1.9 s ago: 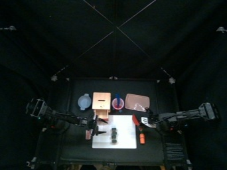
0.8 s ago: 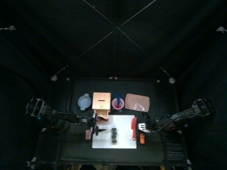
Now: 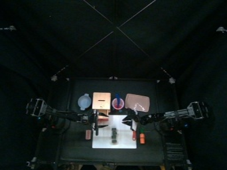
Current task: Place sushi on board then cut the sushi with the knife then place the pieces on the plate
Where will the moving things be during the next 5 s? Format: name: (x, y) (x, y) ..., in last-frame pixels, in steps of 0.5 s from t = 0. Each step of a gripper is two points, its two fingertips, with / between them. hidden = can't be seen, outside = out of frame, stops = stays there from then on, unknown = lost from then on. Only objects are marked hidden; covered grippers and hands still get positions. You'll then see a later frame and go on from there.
robot's left gripper: (107, 116)/(107, 125) (108, 115)/(108, 124) (109, 115)/(108, 124) (110, 116)/(109, 125) (110, 115)/(109, 125) (105, 115)/(104, 124) (100, 114)/(100, 122) stops
robot's right gripper: (123, 124)/(124, 119) (123, 123)/(124, 118) (132, 123)/(134, 120) (131, 119)/(132, 115) (120, 126)/(120, 120) (116, 130)/(116, 122) (114, 130)/(114, 122) stops

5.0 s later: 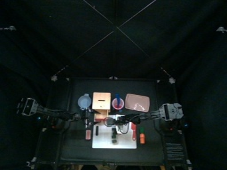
dark green sushi piece: (114, 130) (114, 129) (117, 127) (126, 118) hidden hidden hidden hidden (129, 102) stops
robot's right gripper: (115, 131)/(114, 123) (115, 131)/(114, 124) (116, 130)/(116, 126) (128, 119)/(130, 116) (130, 105)/(133, 103) (130, 101)/(134, 100) (128, 99)/(133, 99) (128, 101)/(135, 99) (126, 113)/(130, 107) (116, 130)/(117, 122) (117, 133)/(118, 125)

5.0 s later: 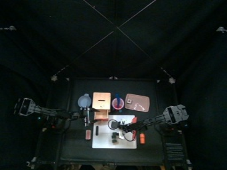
dark green sushi piece: (115, 134) (115, 134) (115, 134) (114, 134) (113, 135) (113, 135) (113, 134) (113, 133) (121, 126) (130, 117) (135, 107)
dark green sushi piece: (114, 137) (114, 137) (114, 137) (113, 137) (112, 137) (111, 137) (111, 136) (112, 134) (113, 133) (115, 132) (116, 132)
robot's right gripper: (117, 134)/(118, 125) (118, 135)/(119, 127) (117, 136)/(118, 128) (116, 136)/(117, 128) (116, 136)/(116, 128) (114, 137)/(115, 129) (114, 135)/(115, 130) (116, 133)/(116, 129) (119, 126)/(120, 122) (130, 118)/(131, 114) (135, 105)/(138, 103)

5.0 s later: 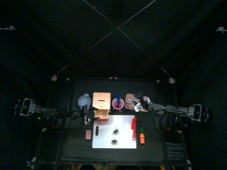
dark green sushi piece: (135, 107) hidden hidden (134, 102) stops
dark green sushi piece: (116, 132) (116, 132) (116, 132) (116, 132) (116, 132) (116, 132) (116, 132) (116, 132) (117, 132) (127, 125) (138, 111)
robot's right gripper: (135, 105)/(138, 103) (134, 103)/(137, 101) (133, 103)/(138, 101) (133, 106)/(138, 104) (119, 130)/(120, 123) (116, 134)/(116, 127) (116, 134)/(116, 126) (117, 134)/(117, 126) (116, 134)/(116, 128) (126, 123)/(127, 117) (140, 106)/(144, 103)

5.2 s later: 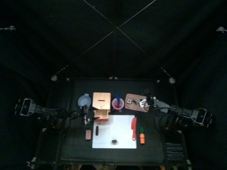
dark green sushi piece: (114, 141) (114, 141) (114, 141) (114, 141) (114, 141) (114, 141) (113, 142) (109, 146) stops
robot's right gripper: (140, 101)/(144, 100) (138, 101)/(143, 100) (136, 102)/(142, 101) (136, 102)/(143, 100) (124, 127)/(125, 119) (115, 144)/(115, 136) (116, 142)/(116, 136) (116, 138)/(117, 134) (111, 143)/(113, 135) (108, 148)/(112, 140) (108, 148)/(112, 140)

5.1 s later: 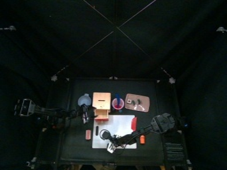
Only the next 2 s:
dark green sushi piece: (109, 146) (113, 143) (129, 119) hidden hidden
robot's right gripper: (109, 148)/(112, 140) (115, 140)/(118, 135) (132, 115)/(135, 112) (143, 102)/(147, 101) (142, 103)/(148, 101)

